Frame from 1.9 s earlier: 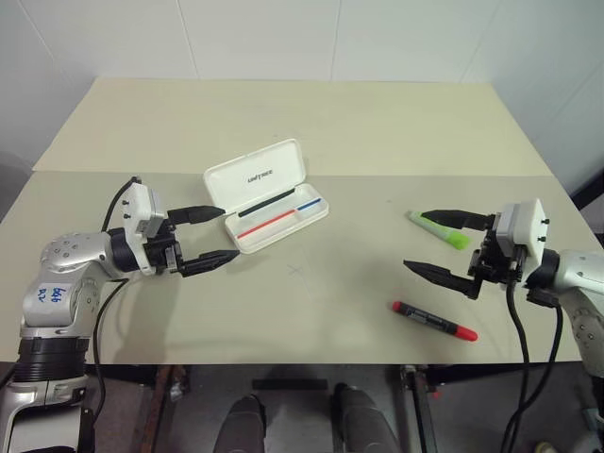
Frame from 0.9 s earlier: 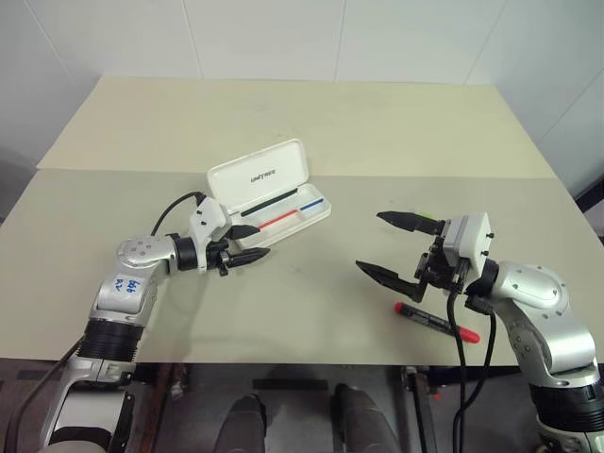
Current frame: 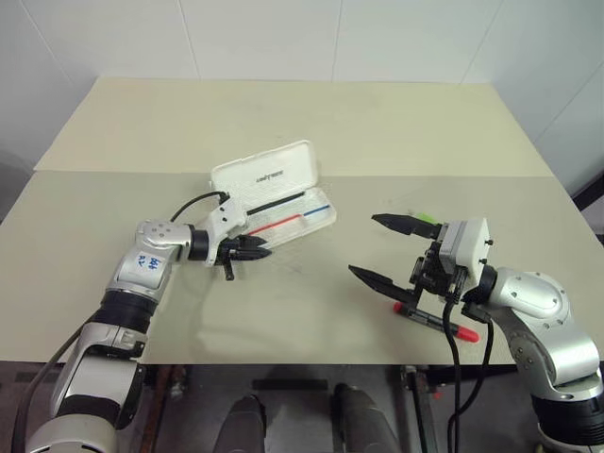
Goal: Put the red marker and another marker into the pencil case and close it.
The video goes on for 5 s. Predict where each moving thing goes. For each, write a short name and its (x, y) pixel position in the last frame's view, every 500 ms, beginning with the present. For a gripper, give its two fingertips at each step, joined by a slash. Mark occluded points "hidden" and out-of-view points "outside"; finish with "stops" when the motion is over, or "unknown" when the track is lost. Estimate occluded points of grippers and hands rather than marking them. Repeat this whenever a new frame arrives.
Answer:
white pencil case: (274, 195) (293, 219) (307, 243) (311, 248) (311, 248) (311, 248) (310, 248) (306, 247) stops
black marker with red cap: (436, 322) (436, 322) (436, 322) (436, 322) (436, 322) (436, 322) (435, 320) (430, 310) (426, 301) (376, 269) (316, 259)
left gripper: (267, 242)/(272, 252) (272, 260)/(275, 267) (279, 285)/(280, 291) (287, 278)/(286, 299) (269, 241)/(273, 277) (249, 237)/(251, 288) (243, 235)/(240, 287) (238, 233)/(234, 285) (233, 231)/(228, 283) (229, 228)/(229, 279) (228, 225)/(234, 275)
right gripper: (371, 217)/(348, 266) (374, 217)/(355, 268) (375, 217)/(357, 268) (376, 215)/(358, 266) (390, 225)/(371, 273) (447, 269)/(429, 309) (451, 294)/(437, 329) (442, 297)/(431, 320) (432, 299)/(425, 310) (383, 265)/(378, 277) (324, 253)/(321, 266)

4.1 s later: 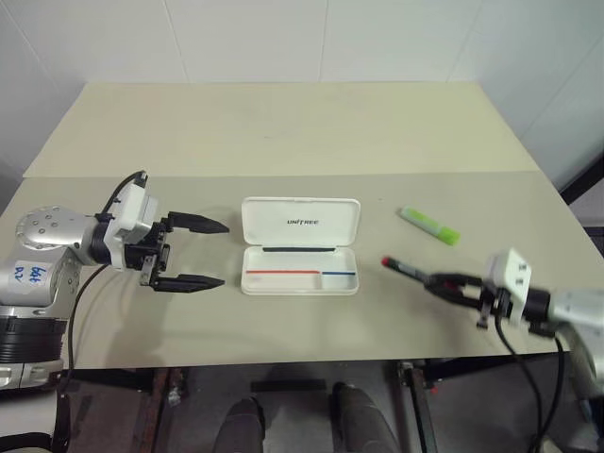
black marker with red cap: (424, 277) (364, 267) (304, 257) (302, 265) (307, 264) (303, 265) (298, 265) (299, 265) (301, 265) stops
green highlighter: (430, 226) (432, 227) (434, 227) (434, 227) (434, 227) (431, 227) (427, 223) (409, 228) (380, 238) (352, 247) (299, 275)
left gripper: (229, 230)/(225, 282) (229, 227)/(230, 278) (228, 225)/(235, 274) (235, 223)/(242, 271) (242, 222)/(248, 270) (257, 211)/(261, 262) (265, 200)/(268, 254) (258, 204)/(262, 258) (245, 214)/(251, 266) (231, 225)/(240, 274) (233, 222)/(240, 272)
right gripper: (429, 276)/(424, 287) (371, 263)/(367, 275) (312, 250)/(310, 263) (294, 223)/(308, 273) (372, 187)/(361, 236) (433, 199)/(415, 231) (449, 218)/(429, 243) (431, 228)/(416, 251) (400, 237)/(391, 259) (369, 247)/(365, 267) (317, 270)/(313, 289)

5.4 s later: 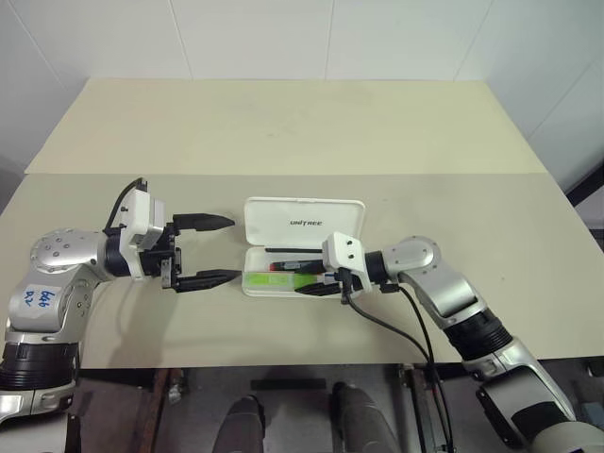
black marker with red cap: (305, 266) (305, 266) (304, 261) (303, 257) (302, 251) stops
green highlighter: (282, 280) (283, 283) (280, 277) (276, 271) (274, 263) (276, 268) (278, 273) (280, 277) stops
left gripper: (235, 223)/(242, 273) (237, 226)/(243, 275) (239, 225)/(245, 275) (240, 224)/(247, 275) (242, 224)/(248, 274) (243, 223)/(249, 273) (244, 222)/(250, 272) (244, 221)/(251, 272) (238, 219)/(249, 267) (192, 223)/(226, 253) (123, 255)/(173, 250)
right gripper: (294, 271)/(294, 290) (297, 274)/(297, 293) (295, 268)/(295, 287) (293, 262)/(292, 281) (290, 254)/(291, 275) (291, 258)/(292, 280) (293, 262)/(293, 285) (294, 264)/(293, 296) (294, 242)/(293, 288) (343, 235)/(342, 287) (386, 204)/(377, 254)

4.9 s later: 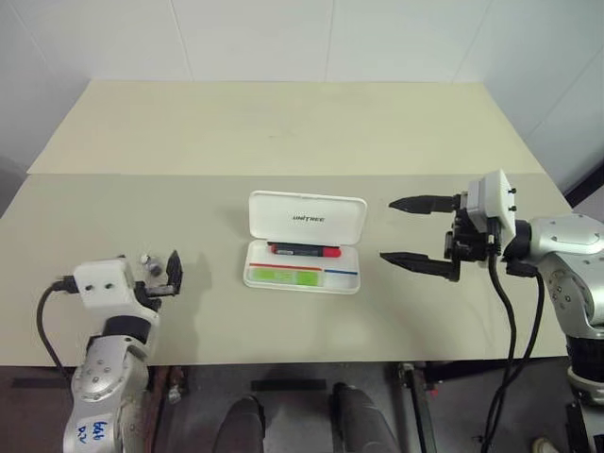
small gray and white eraser: (151, 265) (153, 264) (154, 262) (162, 229) (216, 185) (278, 227) (321, 265) (340, 273) (349, 270) (350, 273) (348, 278)
left gripper: (123, 255)/(176, 249) (124, 255)/(162, 254) (138, 254)/(160, 253) (154, 228)/(169, 225) (213, 181)/(227, 186) (278, 221)/(286, 233) (321, 258)/(326, 273) (338, 267)/(343, 280) (347, 262)/(352, 276) (351, 265)/(354, 280) (360, 255)/(359, 282)
right gripper: (388, 205)/(379, 255) (379, 199)/(370, 249) (379, 199)/(368, 249) (379, 197)/(367, 248) (394, 201)/(380, 249) (416, 205)/(396, 253) (420, 217)/(398, 266) (416, 225)/(393, 274) (415, 224)/(391, 273) stops

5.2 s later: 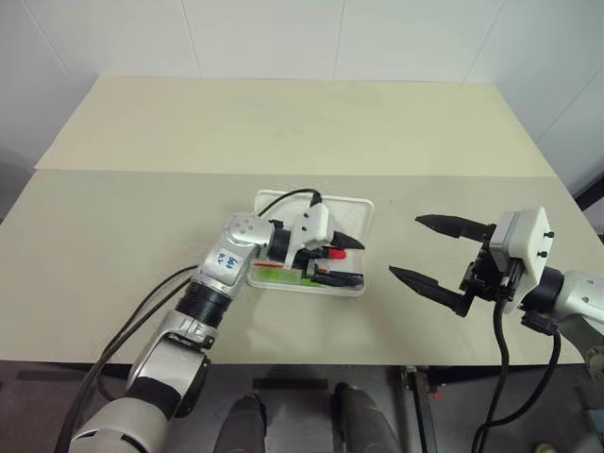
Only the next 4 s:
white pencil case: (311, 243) (311, 243) (311, 243) (311, 243) (310, 248) (308, 266) stops
left gripper: (365, 248)/(362, 282) (293, 213)/(303, 256) (231, 173)/(243, 191) (236, 171)/(239, 174) (265, 191)/(269, 195) (273, 231)/(274, 235) (287, 265)/(288, 271) (289, 266)/(290, 271) (290, 232)/(291, 237)
right gripper: (414, 219)/(389, 267) (407, 218)/(385, 266) (399, 216)/(382, 265) (398, 214)/(382, 263) (398, 208)/(380, 257) (398, 200)/(378, 249) (394, 197)/(373, 246) (392, 201)/(370, 250) (391, 203)/(372, 250)

